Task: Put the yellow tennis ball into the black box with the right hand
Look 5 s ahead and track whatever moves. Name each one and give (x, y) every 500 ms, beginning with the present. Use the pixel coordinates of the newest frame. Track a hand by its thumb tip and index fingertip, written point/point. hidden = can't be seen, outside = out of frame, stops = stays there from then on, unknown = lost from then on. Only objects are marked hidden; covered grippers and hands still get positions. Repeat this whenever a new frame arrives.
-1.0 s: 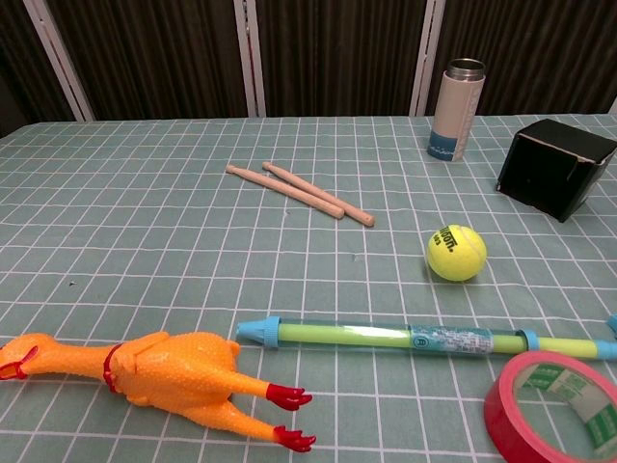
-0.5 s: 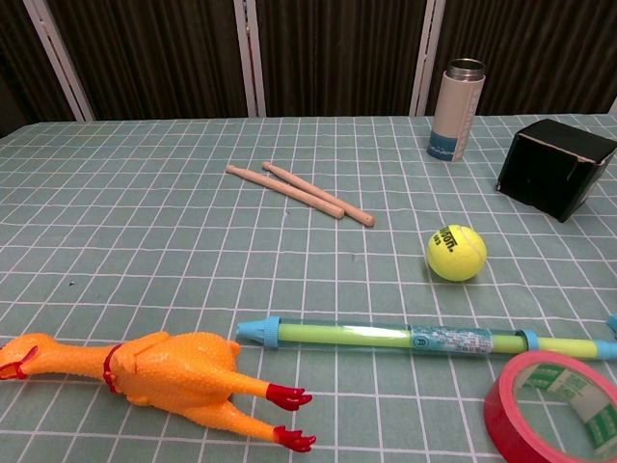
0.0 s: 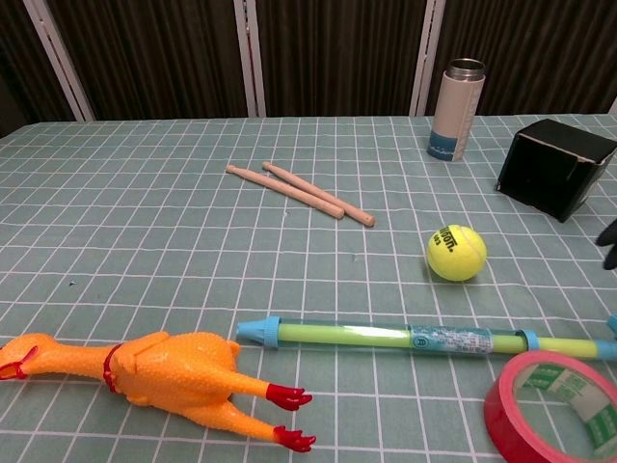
yellow tennis ball: (456, 253) (456, 253) (456, 253) (456, 253) (454, 252) (459, 243) (480, 239) (505, 232) (518, 228) (527, 223) (543, 217)
black and silver robot hand: (604, 266)/(596, 242) (500, 292)/(473, 260) (417, 293)/(390, 254) (413, 279)/(388, 242) (443, 275)/(415, 241) (451, 262)/(426, 228) (453, 248)/(433, 214) (479, 251)/(456, 217) (521, 254)/(493, 217) (533, 242)/(505, 206) (537, 232)/(510, 200)

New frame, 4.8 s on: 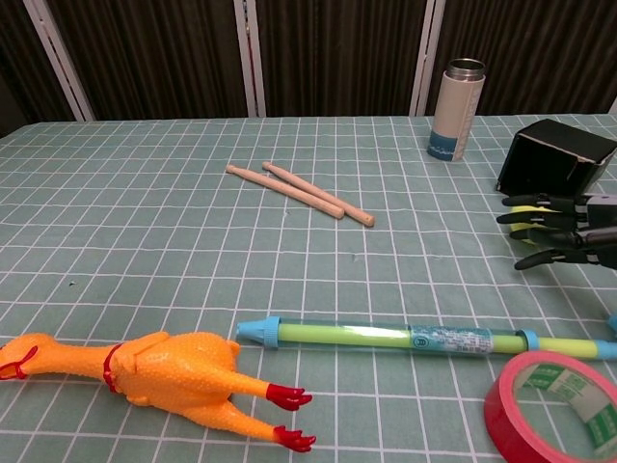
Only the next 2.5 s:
yellow tennis ball: (535, 220) (555, 212) (573, 204) (577, 195) (563, 182) (552, 174)
black and silver robot hand: (528, 234)/(502, 202) (550, 228)/(522, 197) (573, 227)/(539, 200) (587, 230)/(549, 202) (589, 232)/(548, 193) (586, 225)/(544, 178)

